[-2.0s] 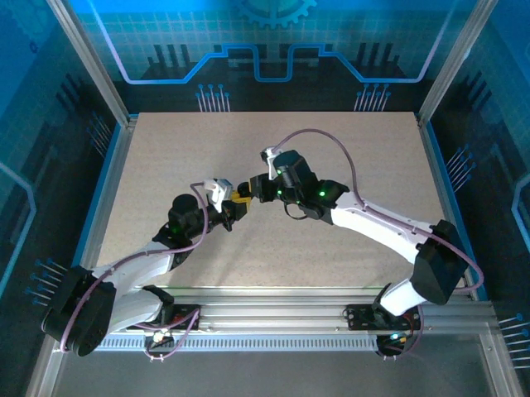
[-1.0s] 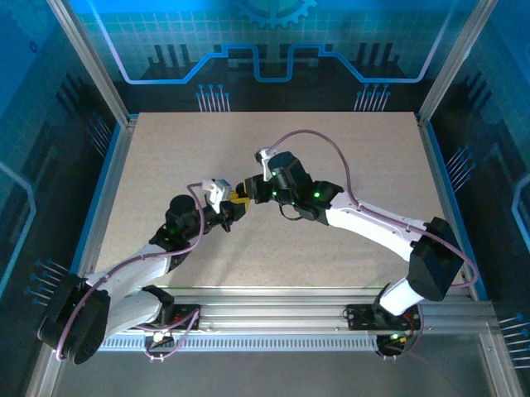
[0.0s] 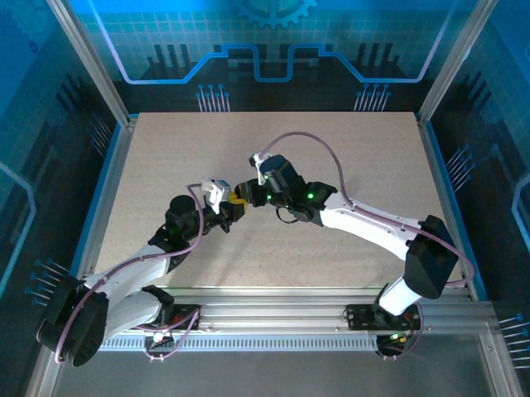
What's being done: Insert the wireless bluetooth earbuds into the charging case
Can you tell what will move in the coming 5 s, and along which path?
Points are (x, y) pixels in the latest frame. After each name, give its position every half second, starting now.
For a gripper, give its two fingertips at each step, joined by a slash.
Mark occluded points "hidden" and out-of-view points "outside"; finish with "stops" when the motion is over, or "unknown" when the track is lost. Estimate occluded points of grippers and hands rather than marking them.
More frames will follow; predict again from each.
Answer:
black earbud charging case: (242, 190) (242, 190) (242, 190) (242, 191) (244, 194) (246, 196) (248, 199) (249, 200) (253, 202) (258, 205) (258, 206)
robot's left gripper: (244, 197)/(247, 199) (243, 196)/(246, 199) (243, 196)/(246, 199) (243, 195)/(246, 197) (245, 200)/(248, 204) (248, 203)/(250, 207) (248, 204)/(250, 208) (248, 204)/(250, 208) (253, 206)/(254, 210) (258, 210)/(259, 214) (258, 210)/(259, 215)
robot's right gripper: (244, 187)/(251, 185) (240, 188)/(250, 185) (240, 187)/(252, 185) (243, 184)/(256, 182) (257, 183)/(268, 181) (260, 194)/(270, 192) (256, 200)/(266, 198) (256, 199)/(266, 197) (277, 202)/(287, 188) (278, 222)/(280, 198) (268, 219)/(267, 198)

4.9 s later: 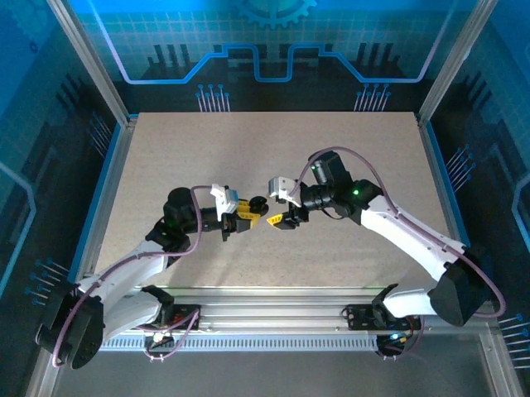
black earbud charging case: (258, 206) (258, 207) (258, 210) (258, 211) (260, 210) (271, 204) (289, 198) (296, 201) (303, 205) (308, 205) (310, 204)
robot's left gripper: (258, 210)/(259, 215) (257, 211)/(258, 216) (257, 212)/(258, 217) (258, 213)/(259, 218) (257, 214)/(258, 219) (242, 192)/(257, 211) (226, 192)/(247, 203) (225, 195)/(246, 206) stops
robot's right gripper: (269, 219)/(269, 198) (265, 218)/(263, 201) (277, 214)/(275, 199) (267, 217)/(265, 205) (264, 214)/(263, 209) (278, 201)/(278, 198) (293, 197)/(294, 195) (301, 205)/(302, 204) (308, 205)/(310, 203) (309, 204)/(315, 200) (313, 202)/(320, 196)

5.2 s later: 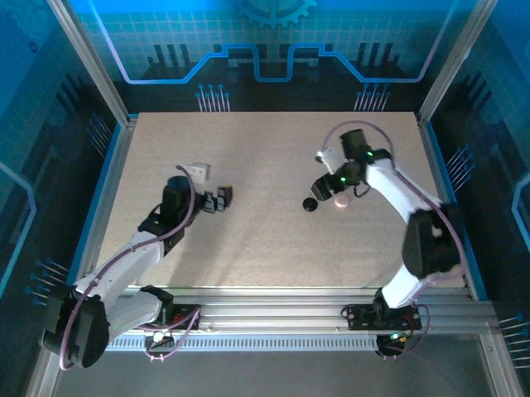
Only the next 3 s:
robot's left gripper: (199, 181)/(227, 187) (156, 195)/(185, 190) (165, 188)/(193, 185) stops
robot's right gripper: (316, 192)/(333, 181) (345, 201)/(372, 193) (346, 195)/(374, 190) (339, 188)/(366, 183) stops

